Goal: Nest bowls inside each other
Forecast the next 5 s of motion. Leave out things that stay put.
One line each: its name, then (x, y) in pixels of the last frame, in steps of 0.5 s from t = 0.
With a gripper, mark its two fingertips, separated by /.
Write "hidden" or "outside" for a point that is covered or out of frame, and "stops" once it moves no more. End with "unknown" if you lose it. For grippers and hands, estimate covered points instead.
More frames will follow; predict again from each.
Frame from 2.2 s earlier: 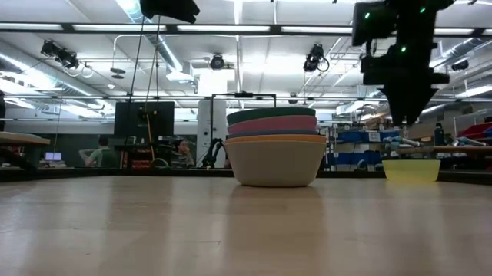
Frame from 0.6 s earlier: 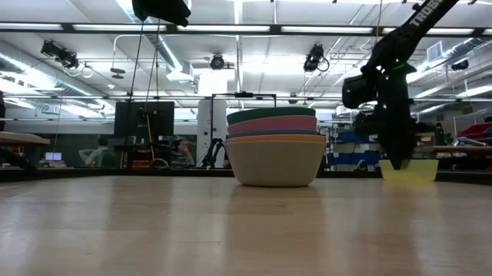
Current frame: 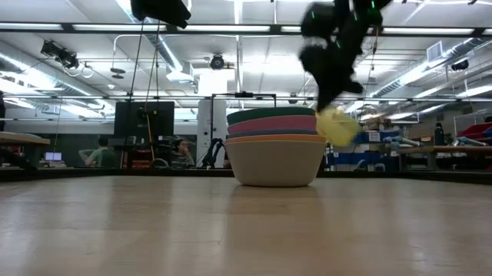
small yellow bowl: (337, 126) (291, 83) (273, 104) hidden hidden hidden hidden hidden hidden hidden hidden
small green bowl: hidden hidden hidden hidden hidden hidden hidden (484, 161) (443, 151) (373, 135) (303, 119)
robot's left gripper: (187, 26)/(191, 18) (187, 26)/(191, 19) (184, 29)/(188, 23) (180, 35)/(183, 29) (182, 32)/(186, 26) (183, 31)/(188, 24) (183, 31)/(187, 23) (184, 30)/(188, 22) (189, 24)/(193, 15) (189, 24)/(193, 15) (186, 28)/(190, 20)
robot's right gripper: (317, 112)/(317, 112) (279, 67)/(279, 67) (269, 96)/(271, 98) (298, 58)/(305, 67) (480, 60)/outside outside outside outside (335, 71)/(335, 71) (257, 83)/(257, 83) (268, 112)/(268, 112)

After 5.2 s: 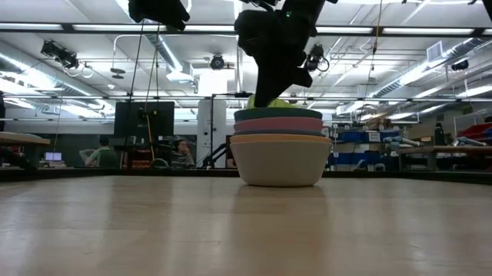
small turquoise bowl: hidden hidden hidden hidden hidden hidden hidden (337, 91) (287, 109) hidden hidden
robot's left gripper: (186, 28)/(190, 20) (185, 29)/(189, 21) (183, 31)/(187, 23) (183, 31)/(187, 23) (185, 29)/(188, 20) (186, 28)/(189, 19) (186, 27)/(190, 18) (184, 29)/(188, 20) (179, 36)/(182, 27) (178, 37)/(181, 28) (178, 41)/(182, 33)
robot's right gripper: (258, 106)/(259, 107) (268, 82)/(275, 87) (429, 45)/(435, 56) outside outside outside outside (294, 65)/(294, 65) (261, 96)/(261, 96) (244, 89)/(250, 93) (247, 56)/(251, 57)

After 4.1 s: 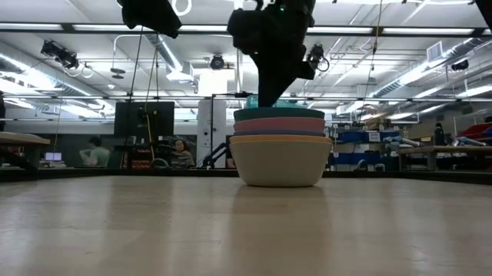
robot's left gripper: (178, 36)/(182, 28) (178, 37)/(181, 28) (178, 21)/(181, 12) outside (106, 8)/outside (124, 24)/(117, 9) (131, 46)/(125, 36) (136, 52)/(132, 45) (140, 80)/(135, 75) (140, 83)/(138, 80) (140, 85)/(139, 78)
robot's right gripper: (262, 105)/(262, 105) (240, 80)/(248, 86) (251, 27)/(253, 28) outside (374, 2)/(374, 2) (370, 50)/(370, 50) (362, 77)/(362, 77) (366, 100)/(366, 100) (365, 128)/(365, 128) stops

